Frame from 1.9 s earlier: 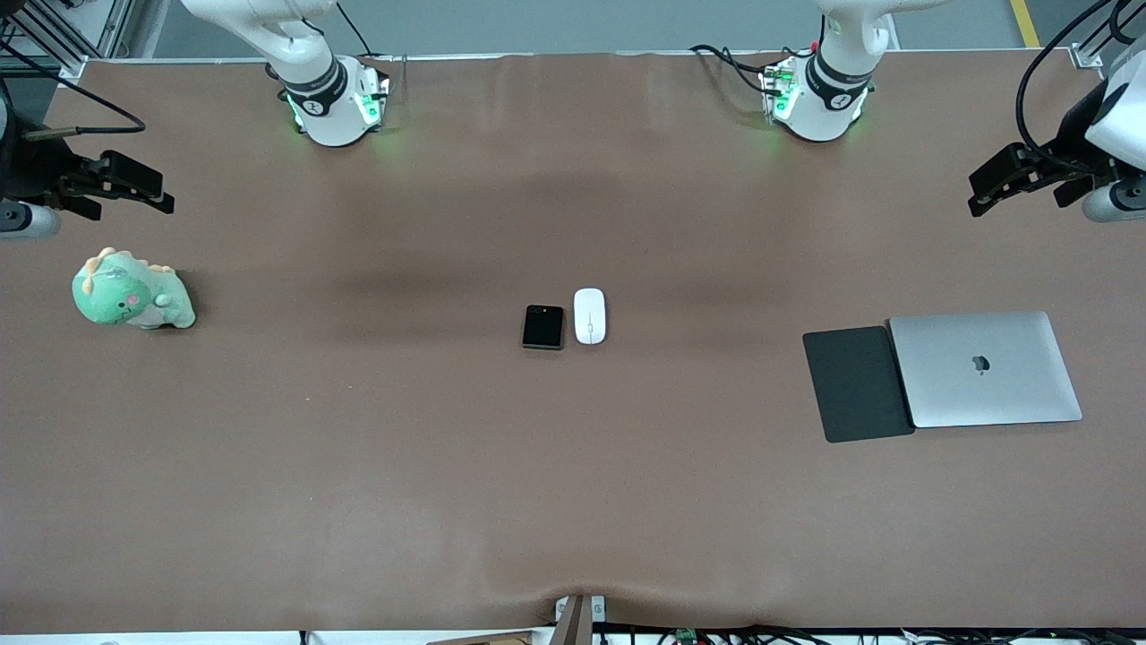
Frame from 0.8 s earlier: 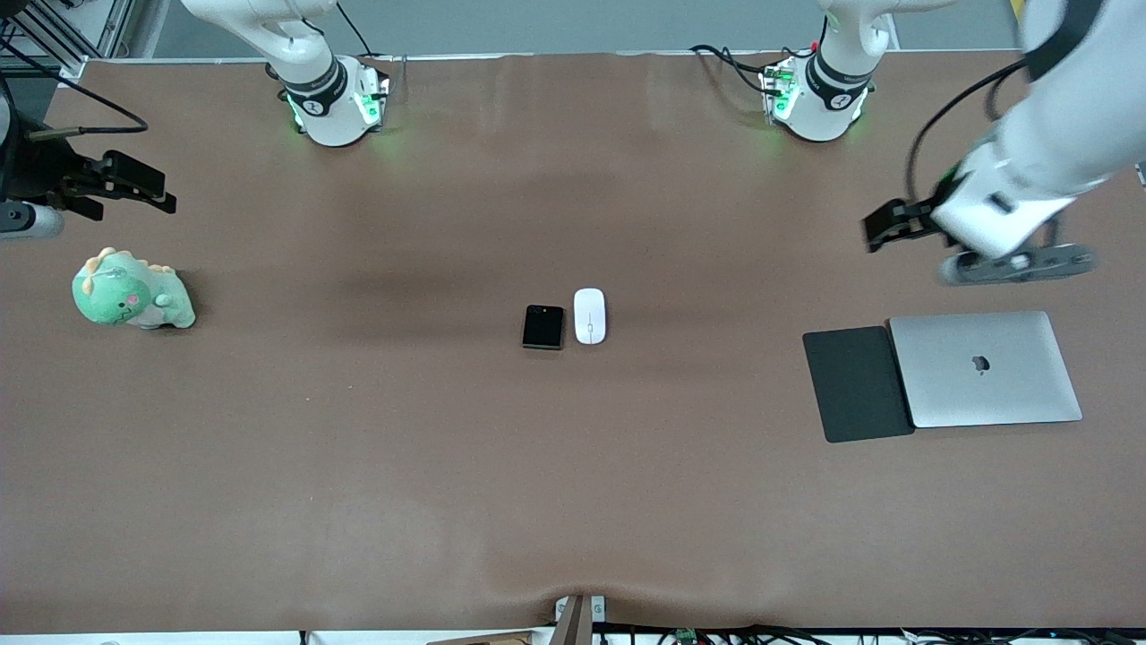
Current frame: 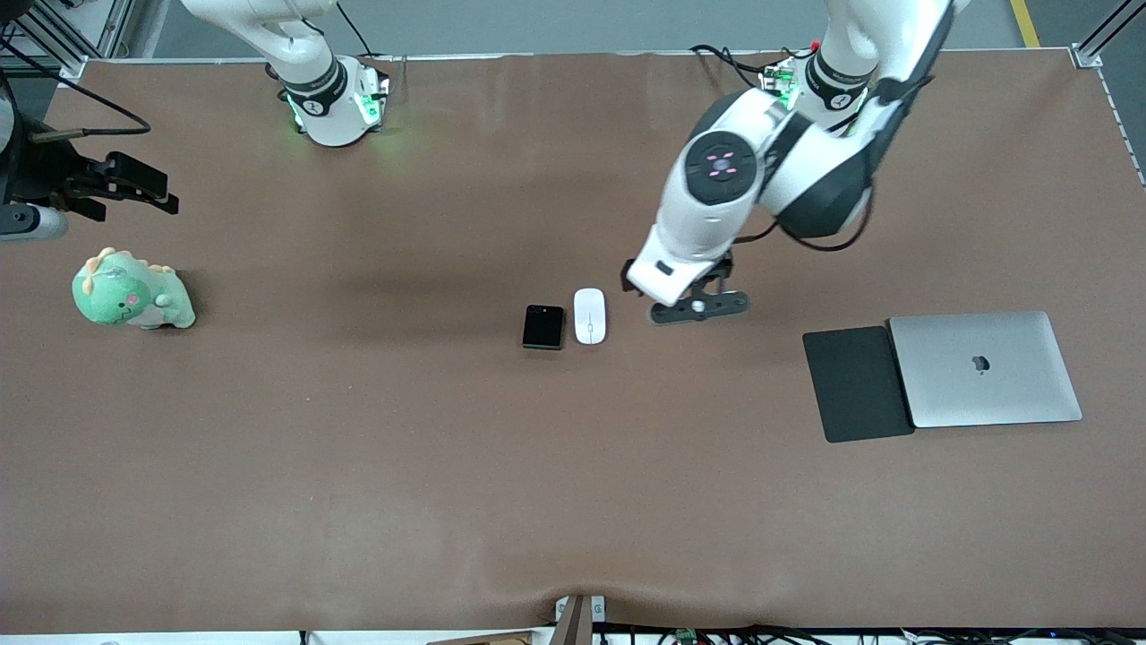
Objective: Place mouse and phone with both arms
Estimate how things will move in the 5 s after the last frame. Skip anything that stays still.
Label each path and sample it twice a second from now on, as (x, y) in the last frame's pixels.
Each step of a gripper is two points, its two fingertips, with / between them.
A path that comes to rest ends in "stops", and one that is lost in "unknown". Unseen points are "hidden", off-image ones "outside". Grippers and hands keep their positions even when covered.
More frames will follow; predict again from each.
white computer mouse: (589, 315) (589, 315) (589, 315) (589, 315) (592, 318) hidden hidden (845, 366) (863, 376) (859, 383) (858, 383)
robot's left gripper: (639, 291)/(695, 283) (586, 308)/(634, 303) (569, 307)/(609, 305) (572, 307)/(610, 305) (575, 311)/(603, 310) (604, 334)/(635, 332) (713, 354)/(747, 351) (820, 364)/(853, 361) (852, 375)/(882, 371) (842, 380)/(872, 376) (839, 384)/(884, 378)
robot's right gripper: (107, 214)/(174, 207) (108, 214)/(175, 207) (110, 214)/(177, 207) (118, 218)/(185, 211) (149, 221)/(215, 215) (174, 222)/(241, 219) (274, 254)/(338, 246) (410, 311)/(468, 307) (489, 317)/(541, 315) (507, 329)/(554, 330) (521, 328)/(566, 330)

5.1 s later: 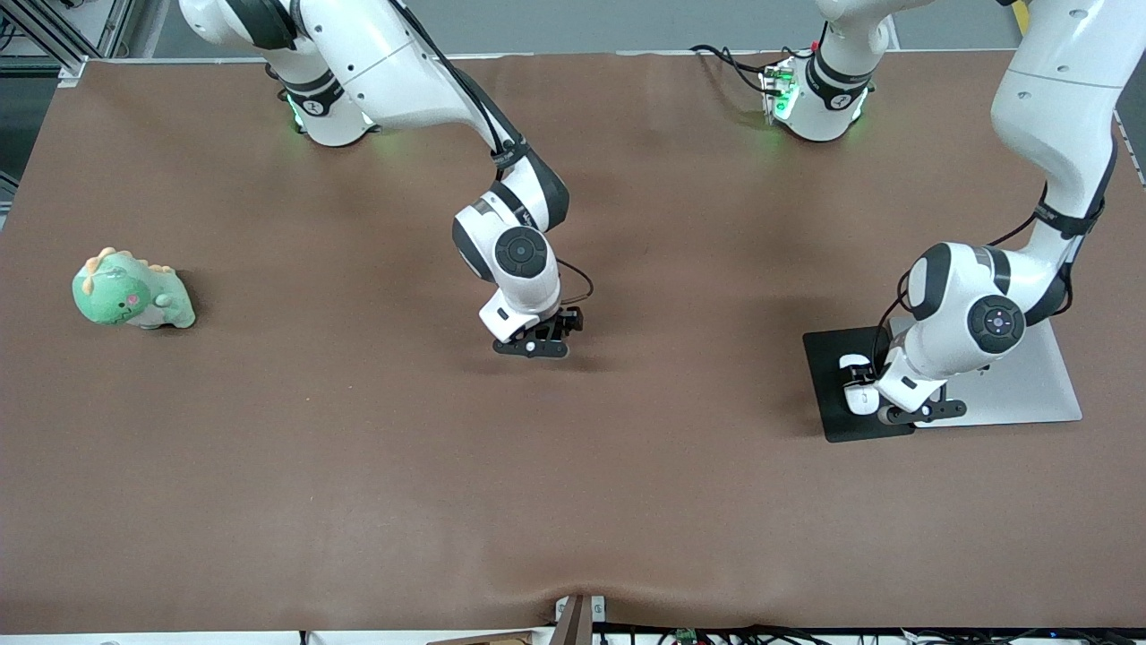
small black phone: (543, 326) (543, 326) (512, 328) (443, 331) (344, 324) (246, 318) (210, 325) (210, 332) stops
robot's left gripper: (841, 385)/(887, 379) (898, 380)/(954, 372) (977, 355)/(1046, 341) (991, 274)/(1072, 259) (947, 225)/(1027, 213) (942, 211)/(1019, 200) (963, 213)/(1038, 200) (980, 214)/(1055, 199) (998, 214)/(1074, 198) (1009, 213)/(1084, 196) (1009, 213)/(1085, 196)
robot's right gripper: (521, 328)/(566, 331) (521, 334)/(565, 337) (524, 343)/(561, 347) (451, 344)/(492, 353) (315, 337)/(356, 347) (220, 327)/(260, 331) (189, 343)/(226, 345) (190, 344)/(225, 346) (185, 353)/(229, 353) (200, 347)/(252, 348) (180, 279)/(240, 275)

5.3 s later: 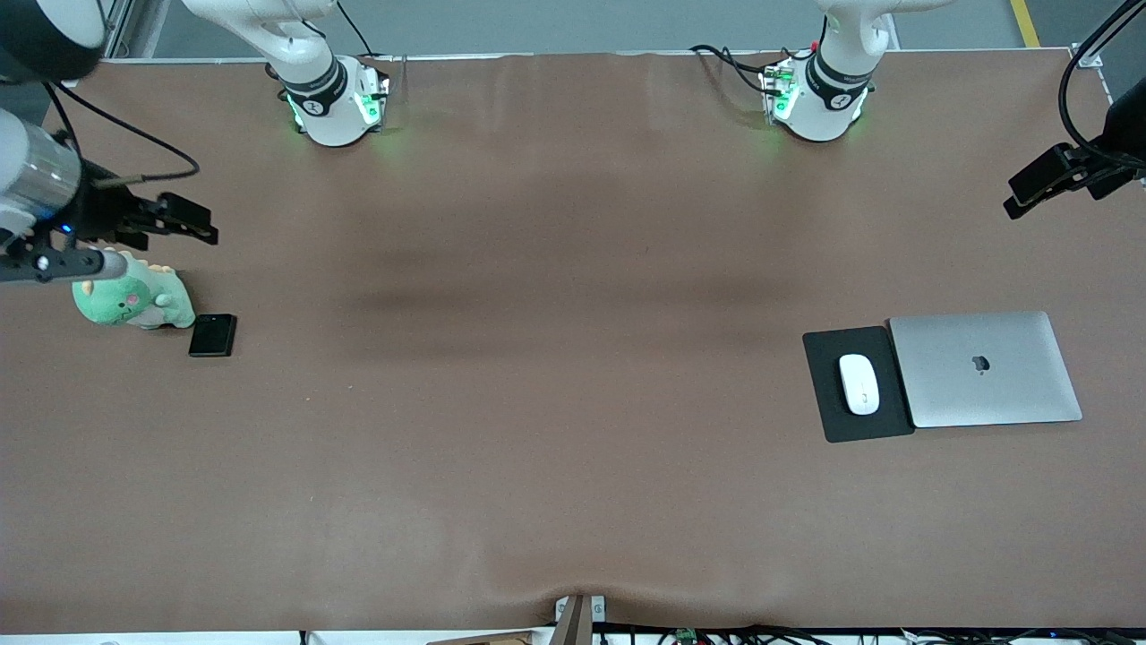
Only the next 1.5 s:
robot's right gripper: (149, 243)/(214, 238) (116, 212)/(185, 206) stops

